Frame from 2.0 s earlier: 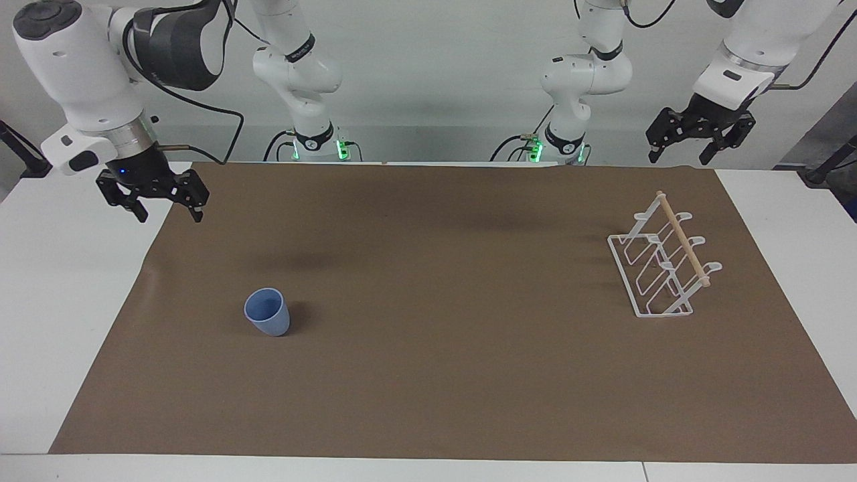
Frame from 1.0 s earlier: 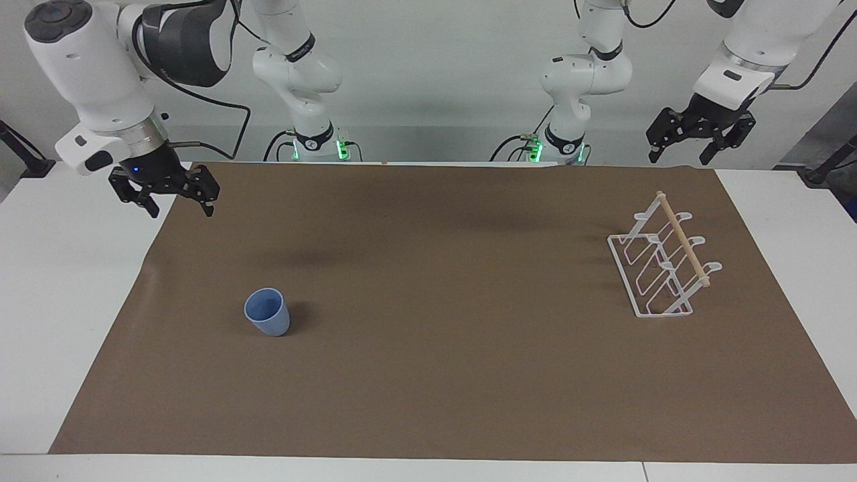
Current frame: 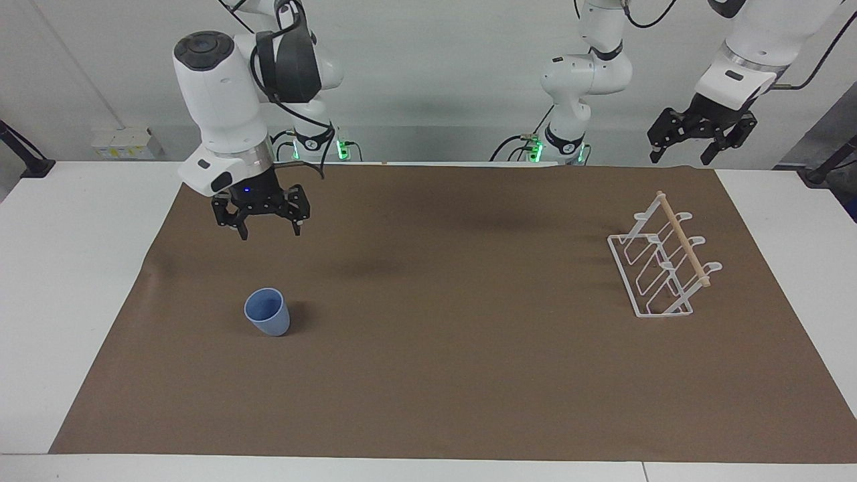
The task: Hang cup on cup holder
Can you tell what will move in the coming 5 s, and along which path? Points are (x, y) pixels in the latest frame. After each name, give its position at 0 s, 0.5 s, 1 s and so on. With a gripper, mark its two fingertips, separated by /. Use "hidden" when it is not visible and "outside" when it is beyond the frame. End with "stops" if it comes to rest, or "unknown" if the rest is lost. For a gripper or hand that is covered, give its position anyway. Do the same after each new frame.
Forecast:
blue cup: (268, 312) (268, 312) (268, 312) (268, 312) (268, 312) (268, 311) (268, 307) (256, 283) (233, 218) (260, 209) (319, 202)
robot's right gripper: (247, 236)/(296, 231) (263, 274)/(308, 269) (270, 293)/(312, 288) (261, 297)/(303, 293) (263, 297)/(304, 293) (274, 299)/(296, 297) (282, 298)/(285, 298) (273, 279)/(276, 279) (251, 207)/(254, 207) (274, 196)/(277, 196) (328, 188)/(331, 188)

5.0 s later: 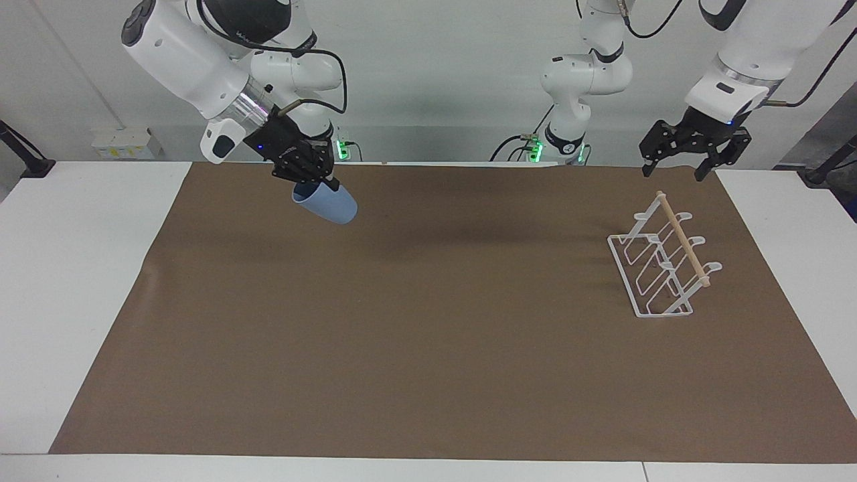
blue cup: (325, 201) (390, 193) (445, 192) (467, 196) (475, 197) (477, 197) (477, 197) (476, 197) (475, 197) (478, 199) (494, 207)
robot's left gripper: (649, 173)/(698, 177) (602, 163)/(650, 179) (549, 153)/(586, 182) (544, 147)/(559, 182) (532, 157)/(546, 191) (513, 178)/(526, 213) (495, 187)/(507, 222) (475, 188)/(485, 220) (475, 192)/(483, 220) (477, 193)/(484, 220) (495, 201)/(502, 228)
robot's right gripper: (333, 187)/(336, 186) (401, 183)/(403, 183) (446, 185)/(447, 185) (464, 192)/(465, 192) (472, 192)/(473, 192) (476, 194)/(477, 194) (476, 194)/(477, 194) (476, 194)/(477, 194) (475, 194)/(476, 195) (473, 195)/(476, 196) (466, 194)/(478, 197)

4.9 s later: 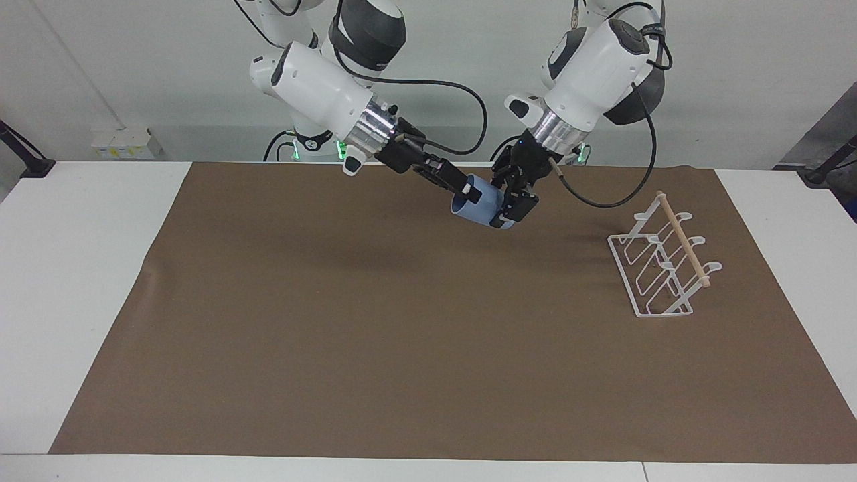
blue cup: (485, 204) (534, 223) (605, 234) (651, 238) (684, 243) (689, 248) (693, 250) (668, 271) (652, 283) stops
robot's left gripper: (489, 199)/(495, 225) (542, 219)/(551, 244) (607, 226)/(618, 250) (659, 229)/(675, 251) (689, 229)/(705, 252) (692, 234)/(706, 259) (701, 235)/(716, 259) (699, 233)/(716, 260) (694, 227)/(719, 254) (694, 195)/(736, 216) (651, 180)/(697, 194)
robot's right gripper: (468, 194)/(478, 197) (459, 193)/(476, 197) (444, 198)/(465, 197) (414, 212)/(448, 201) (353, 213)/(398, 200) (288, 197)/(338, 188) (230, 184)/(281, 181) (211, 182)/(260, 182) stops

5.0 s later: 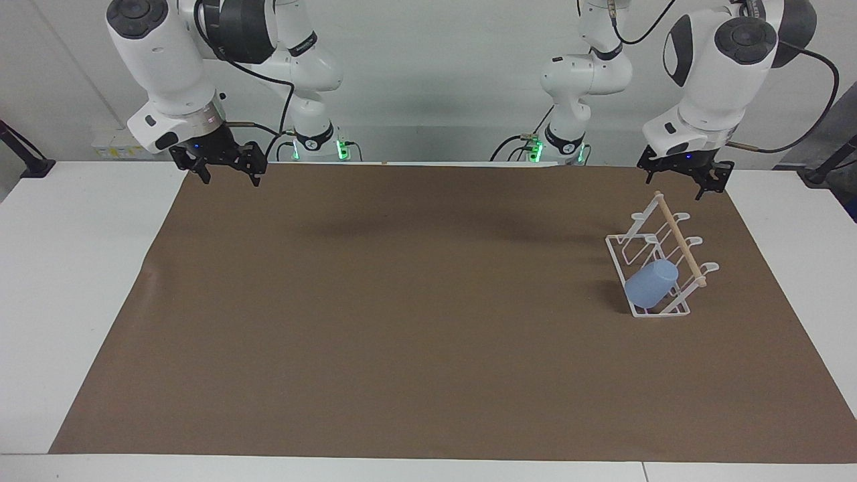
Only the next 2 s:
robot's left gripper: (652, 180)/(698, 195) (647, 175)/(695, 185) (656, 173)/(704, 182) (668, 172)/(717, 178) (664, 159)/(714, 165)

